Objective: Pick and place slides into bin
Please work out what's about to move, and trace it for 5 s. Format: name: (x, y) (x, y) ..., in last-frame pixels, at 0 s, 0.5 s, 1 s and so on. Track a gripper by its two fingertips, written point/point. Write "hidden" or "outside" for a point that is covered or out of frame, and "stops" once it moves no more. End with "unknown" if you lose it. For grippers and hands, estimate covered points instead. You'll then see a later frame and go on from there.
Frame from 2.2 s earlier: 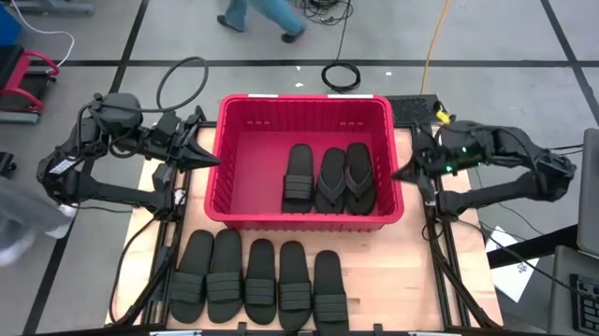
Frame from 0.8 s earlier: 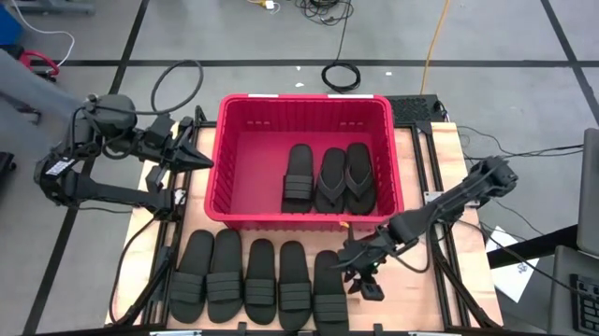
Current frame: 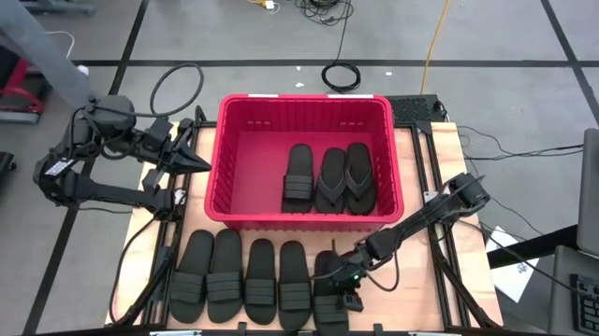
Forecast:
black slide sandal: (329, 293) (332, 294) (335, 290) (338, 208) (321, 147) (294, 146) (275, 161) (259, 167) (265, 176) stops
robot's left gripper: (211, 169)/(210, 169) (206, 172)/(206, 172) (199, 172)/(199, 172) (201, 167)/(201, 168) (217, 154)/(217, 154) stops
robot's right gripper: (336, 310)/(334, 298) (335, 314)/(335, 313) (345, 313)/(345, 313) (342, 224)/(342, 224) (332, 154)/(332, 154) (288, 152)/(288, 152) (282, 173)/(282, 173) (262, 173)/(262, 173) (266, 181)/(266, 181) stops

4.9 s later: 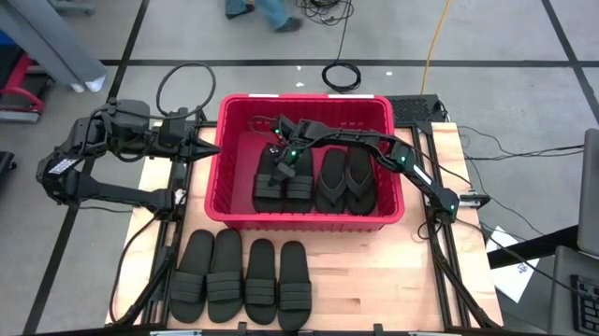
robot's left gripper: (220, 150)/(220, 151) (220, 150)/(220, 151) (220, 150)/(220, 151) (219, 150)/(219, 151) (219, 153)/(219, 153) (218, 159)/(218, 160) (218, 159)/(218, 160) (218, 159)/(218, 159) (219, 160)/(219, 160) (234, 166)/(234, 167) (223, 167)/(223, 167)
robot's right gripper: (267, 184)/(267, 183) (264, 180)/(264, 179) (263, 178)/(263, 177) (265, 185)/(265, 184) (264, 187)/(264, 185) (263, 183)/(262, 180) (267, 184)/(267, 180) (258, 152)/(259, 146) (265, 161)/(264, 159) (302, 151)/(302, 151) (339, 162)/(339, 162)

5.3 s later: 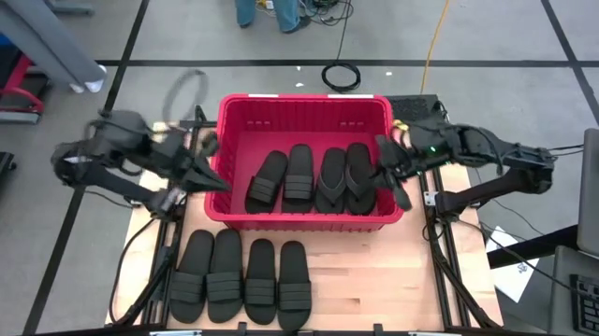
black slide sandal: (294, 286) (294, 286) (294, 286) (294, 286) (294, 286) (294, 286) (294, 286) (296, 286) (291, 292) (277, 250) (286, 157)
robot's left gripper: (233, 191)/(233, 191) (269, 264)/(269, 264) (265, 274)/(265, 274) (276, 290)/(276, 290) (307, 289)/(307, 290) (298, 278)/(297, 292) (294, 281)/(292, 297) (293, 296)/(291, 304) (288, 314)/(288, 315) (270, 267)/(270, 268) (270, 151)/(270, 151)
robot's right gripper: (359, 184)/(359, 184) (373, 200)/(373, 200) (365, 193)/(365, 193) (368, 196)/(368, 196) (376, 212)/(376, 212) (380, 217)/(380, 217) (379, 217)/(379, 217) (379, 217)/(379, 217) (379, 217)/(379, 217) (377, 214)/(377, 214) (369, 199)/(369, 199)

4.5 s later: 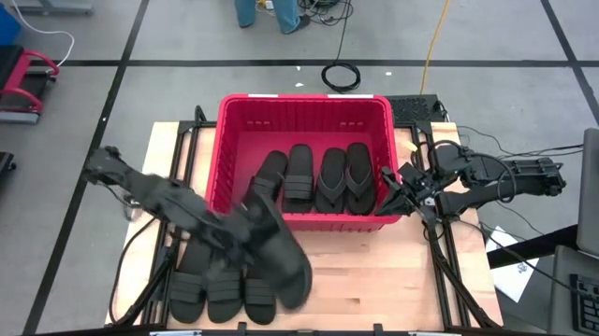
black slide sandal: (277, 250) (286, 157) (312, 132) (322, 141) (322, 139) (330, 121) (334, 110) (335, 106) stops
robot's left gripper: (270, 267)/(270, 268) (270, 151)/(270, 151) (321, 134)/(321, 134) (325, 146)/(325, 146) (311, 161)/(311, 161) (323, 128)/(323, 128) (334, 114)/(334, 115) (335, 118)/(335, 118) (334, 121)/(334, 121) (328, 114)/(328, 118) (312, 91)/(313, 103)
robot's right gripper: (377, 214)/(377, 214) (369, 199)/(369, 199) (366, 191)/(366, 191) (365, 163)/(365, 163) (354, 158)/(355, 154) (349, 137)/(355, 129) (344, 125)/(348, 121) (349, 107)/(353, 104) (341, 109)/(343, 105) (343, 106)/(344, 106) (351, 105)/(351, 105)

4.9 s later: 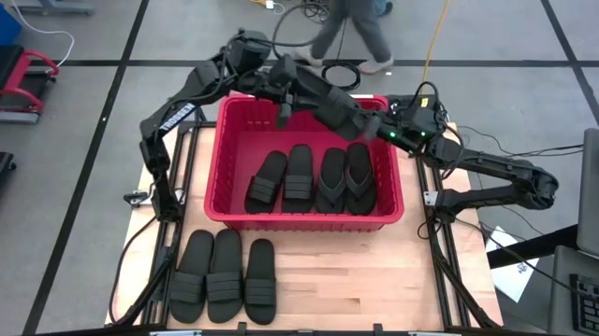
black slide sandal: (329, 105) (337, 113) (355, 133) (354, 149) (346, 161) (344, 164) stops
robot's left gripper: (316, 95)/(316, 106) (296, 85)/(297, 99) (287, 90)/(288, 103) (286, 90)/(287, 103) (286, 90)/(287, 103) (286, 91)/(286, 104) (286, 91)/(286, 104) (286, 91)/(286, 104) (284, 92)/(285, 105) stops
robot's right gripper: (347, 105)/(347, 105) (354, 116)/(354, 116) (368, 137)/(368, 137) (363, 151)/(363, 151) (351, 161)/(351, 161) (344, 165)/(344, 165) (341, 163)/(345, 163) (345, 165)/(353, 165) (340, 152)/(345, 146) (353, 151)/(354, 143) (345, 158)/(344, 150)

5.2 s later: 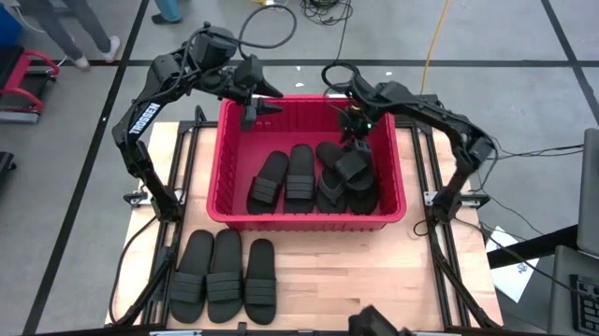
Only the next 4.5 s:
black slide sandal: (345, 166) (345, 166) (345, 166) (345, 166) (345, 166) (345, 166) (349, 167) (351, 158) (357, 163) (363, 171)
robot's left gripper: (280, 97)/(280, 110) (280, 98)/(279, 112) (277, 107)/(275, 120) (276, 108)/(274, 122) (273, 114)/(270, 127) stops
robot's right gripper: (341, 150)/(339, 142) (344, 149)/(342, 142) (347, 159)/(346, 155) (342, 149)/(342, 146) (345, 156)/(344, 153) (344, 161)/(341, 154) (351, 176)/(350, 172) (343, 162)/(343, 162) (345, 165)/(345, 165) (356, 178)/(356, 178)

